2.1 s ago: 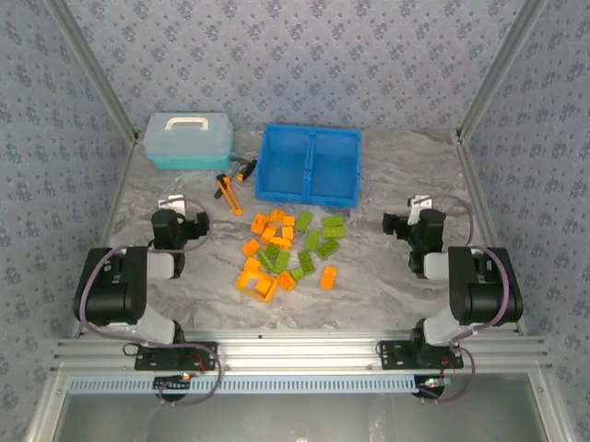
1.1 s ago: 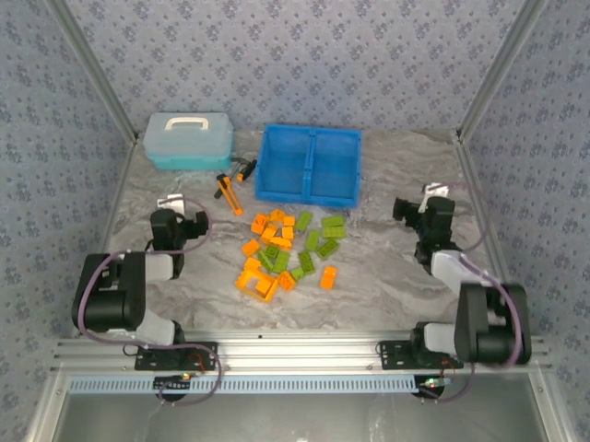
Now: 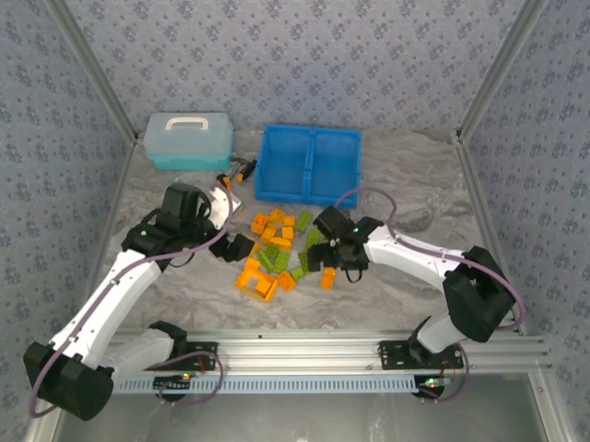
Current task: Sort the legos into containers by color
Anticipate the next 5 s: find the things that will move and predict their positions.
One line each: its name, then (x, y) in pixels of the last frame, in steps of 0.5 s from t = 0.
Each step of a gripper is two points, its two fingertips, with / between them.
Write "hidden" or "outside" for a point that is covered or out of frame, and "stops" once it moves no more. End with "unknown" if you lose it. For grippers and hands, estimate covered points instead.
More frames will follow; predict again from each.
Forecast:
orange rectangular brick: (328, 277) hidden hidden hidden hidden (320, 181) hidden (320, 181) stops
long green brick: (313, 240) (313, 240) (313, 240) (313, 240) (313, 240) (313, 240) (313, 240) hidden hidden hidden (292, 231)
robot's left gripper: (228, 220)/(252, 241) (235, 221)/(255, 246) (234, 222)/(255, 247) (233, 220)/(254, 246) (230, 219)/(253, 244) (236, 218)/(259, 239) (329, 227)/(346, 241) (322, 246)/(338, 262) (322, 248)/(331, 257) (313, 222)/(320, 227) (273, 152)/(281, 154)
robot's right gripper: (317, 263)/(349, 263) (319, 282)/(339, 283) (331, 266)/(340, 267) (330, 152)/(339, 155) (324, 166)/(336, 169) (332, 156)/(347, 159) (363, 184)/(395, 195) (378, 189)/(410, 202) (377, 191)/(408, 204) (376, 191)/(406, 205) (374, 193)/(404, 208)

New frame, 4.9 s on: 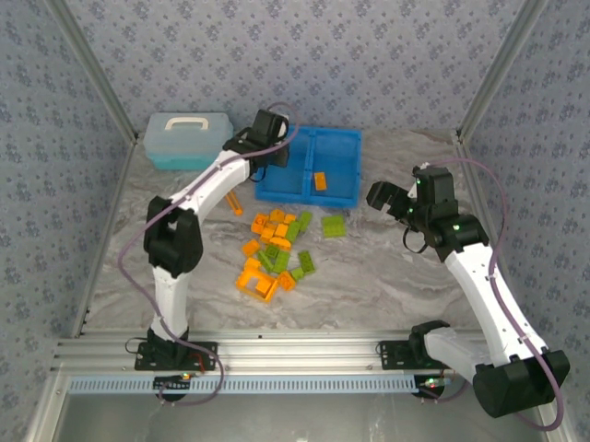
long green brick: (334, 231) (334, 231) (334, 231) (334, 231) hidden hidden hidden hidden (286, 185) stops
robot's left gripper: (275, 150)/(282, 152) (274, 157)/(289, 160) (301, 172)/(319, 177) (316, 227)/(347, 231) (324, 229)/(345, 231) (322, 227)/(339, 229) (276, 160)/(294, 158) (273, 171)/(294, 170) (271, 157)/(296, 155) (208, 176)/(239, 175) (194, 220)/(227, 222)
robot's right gripper: (374, 193)/(404, 208) (373, 193)/(402, 208) (371, 193)/(401, 208) (372, 194)/(401, 209) (373, 196)/(402, 211) (373, 196)/(402, 211) (354, 203)/(382, 211) (340, 212)/(370, 215) (333, 214)/(363, 215) (282, 268)/(297, 258) (271, 287)/(284, 276)

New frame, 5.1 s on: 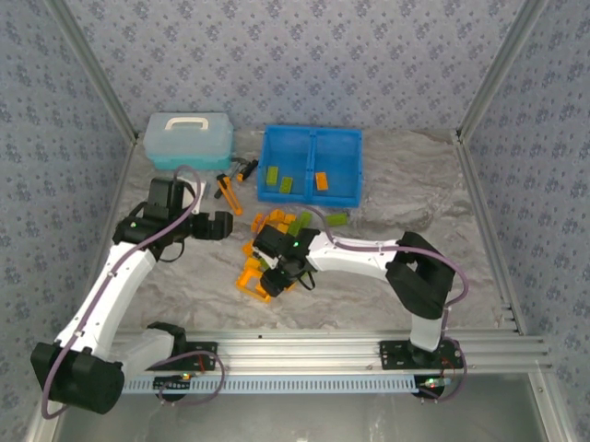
rounded orange brick: (286, 281) (286, 281) hidden hidden hidden hidden (337, 176) stops
small green brick: hidden (297, 274) hidden hidden (312, 274) (312, 274) (312, 274) hidden hidden hidden hidden
robot's left gripper: (195, 219)/(227, 222) (196, 219)/(228, 222) (196, 219)/(228, 222) (196, 219)/(228, 222) (202, 218)/(233, 220) (210, 216)/(239, 221) (246, 231)/(273, 243) (308, 262)/(328, 279) (309, 269)/(321, 280) (305, 255)/(314, 262) (274, 157)/(284, 159)
robot's right gripper: (272, 287)/(285, 276) (274, 280)/(287, 268) (280, 285)/(292, 273) (280, 289)/(291, 277) (286, 248)/(295, 243) (329, 169)/(338, 169) (324, 156)/(340, 156) (342, 164)/(376, 165) (344, 177)/(378, 178) (343, 177)/(377, 178) (332, 190)/(366, 189)

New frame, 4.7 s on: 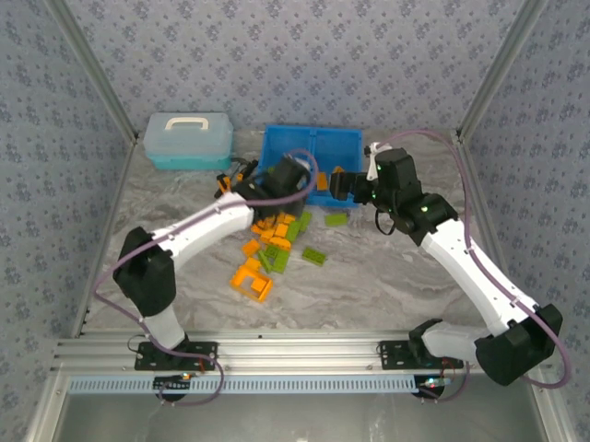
long green brick: (314, 256) (314, 256) (314, 256) (314, 256) hidden (287, 152) (286, 159) (285, 167) (285, 174) stops
robot's left gripper: (289, 196)/(299, 200) (276, 164)/(290, 167) (269, 153)/(293, 156) (231, 199)/(263, 205) (219, 209)/(253, 214) (207, 215)/(242, 217) (205, 228)/(239, 229) (223, 241)/(248, 245) (233, 244)/(253, 250) (244, 243)/(259, 248) (246, 232)/(257, 234)
robot's right gripper: (336, 179)/(370, 179) (332, 195)/(366, 193) (311, 248)/(338, 233) (307, 260)/(320, 249) (306, 254)/(313, 247) (286, 159)/(295, 156) (276, 170)/(288, 168) (270, 153)/(287, 149) (288, 175)/(310, 168) (294, 176)/(316, 169) (312, 170)/(340, 166)

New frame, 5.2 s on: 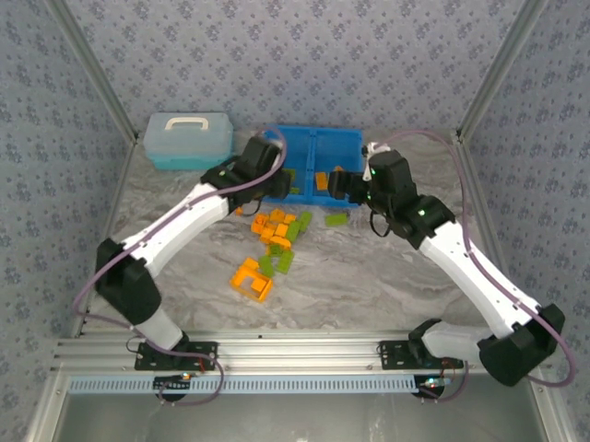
long green brick: (285, 262) (285, 262) (285, 262) (285, 262) hidden (285, 262) hidden hidden (281, 166) (297, 157) (297, 157)
robot's left gripper: (273, 182)/(285, 183) (337, 163)/(347, 166) (330, 163)/(350, 169) (263, 164)/(291, 170) (215, 214)/(249, 215) (213, 217)/(248, 217) (213, 212)/(248, 212) (212, 220)/(246, 219) (216, 226)/(249, 225) (254, 240)/(277, 243) (263, 250)/(280, 254)
robot's right gripper: (335, 177)/(366, 178) (355, 194)/(387, 198) (356, 197)/(389, 199) (309, 234)/(339, 230) (269, 261)/(296, 255) (284, 262)/(295, 260) (291, 208)/(301, 207) (277, 164)/(286, 164) (277, 148)/(295, 148) (291, 145)/(316, 144) (311, 162)/(337, 162)

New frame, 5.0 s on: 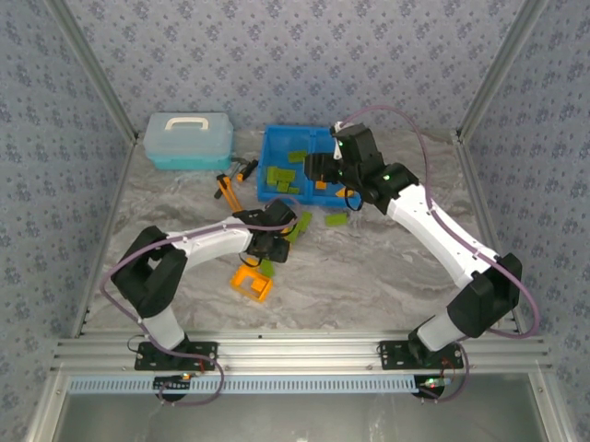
curved orange brick: hidden (281, 243) (281, 243) (281, 243) (281, 243) (281, 243) hidden hidden hidden hidden (332, 167)
robot's left gripper: (262, 250)/(280, 253) (268, 243)/(279, 245) (276, 163)/(287, 163) (277, 149)/(296, 149) (267, 212)/(288, 204) (275, 252)/(292, 240) (276, 250)/(284, 244) (278, 243)/(283, 240) (332, 172)/(338, 172) (326, 167)/(335, 168) (329, 146)/(344, 147)
robot's right gripper: (311, 162)/(337, 162) (310, 162)/(337, 162) (320, 179)/(349, 179) (334, 188)/(369, 188) (337, 192)/(372, 194) (337, 193)/(371, 194) (338, 198)/(372, 199) (338, 197)/(373, 199) (349, 195)/(384, 198) (357, 200)/(392, 204) (355, 201)/(391, 205)

